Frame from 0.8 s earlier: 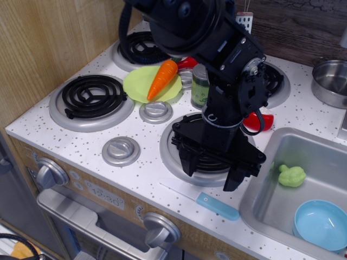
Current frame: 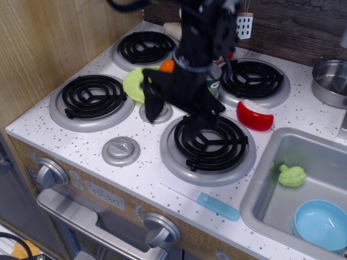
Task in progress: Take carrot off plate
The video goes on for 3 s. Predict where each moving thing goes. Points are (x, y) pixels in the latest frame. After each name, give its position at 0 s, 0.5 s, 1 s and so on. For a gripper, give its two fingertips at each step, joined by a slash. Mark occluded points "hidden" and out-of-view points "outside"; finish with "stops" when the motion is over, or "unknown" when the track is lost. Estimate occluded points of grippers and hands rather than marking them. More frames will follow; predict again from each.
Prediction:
orange toy carrot: (164, 77) (161, 76) (158, 75) (151, 74) (132, 71) (113, 69) (101, 67)
black robot gripper: (151, 120)/(187, 141) (149, 103)/(180, 121) (147, 87)/(172, 102) (142, 73)/(162, 86) (123, 70)/(142, 83) (105, 67)/(123, 81) (94, 66)/(111, 79)

